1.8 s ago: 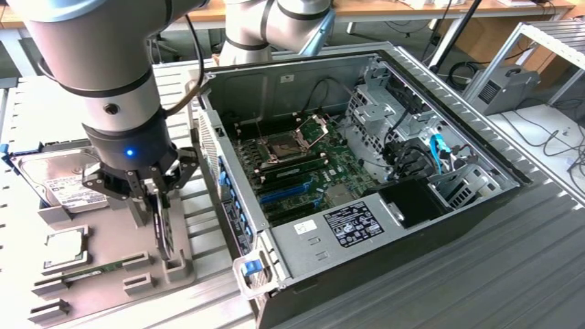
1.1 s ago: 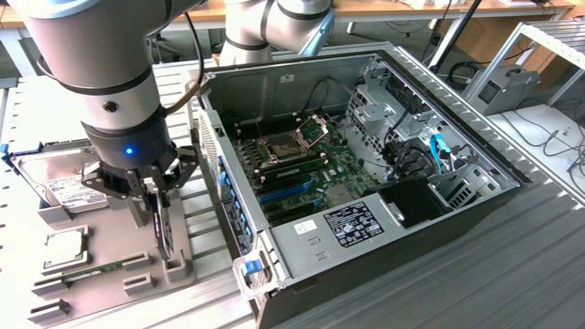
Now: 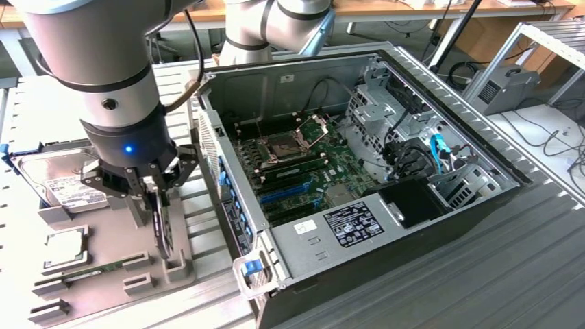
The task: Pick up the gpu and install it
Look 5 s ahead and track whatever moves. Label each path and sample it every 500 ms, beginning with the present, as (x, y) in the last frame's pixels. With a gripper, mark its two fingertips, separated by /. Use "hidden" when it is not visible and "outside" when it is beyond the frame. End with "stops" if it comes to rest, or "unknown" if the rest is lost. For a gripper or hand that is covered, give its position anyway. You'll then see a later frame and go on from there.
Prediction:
graphics card: (162, 216) (162, 215) (161, 215) (161, 215) (161, 214) (161, 214) (160, 213) (159, 210) (157, 206) stops
gripper: (165, 201)/(153, 204) (165, 201)/(153, 203) (165, 200)/(153, 203) (165, 200)/(152, 202) (165, 199)/(152, 202) (164, 199)/(152, 201) (164, 198)/(152, 201) (163, 194)/(150, 197) (162, 190)/(149, 193) stops

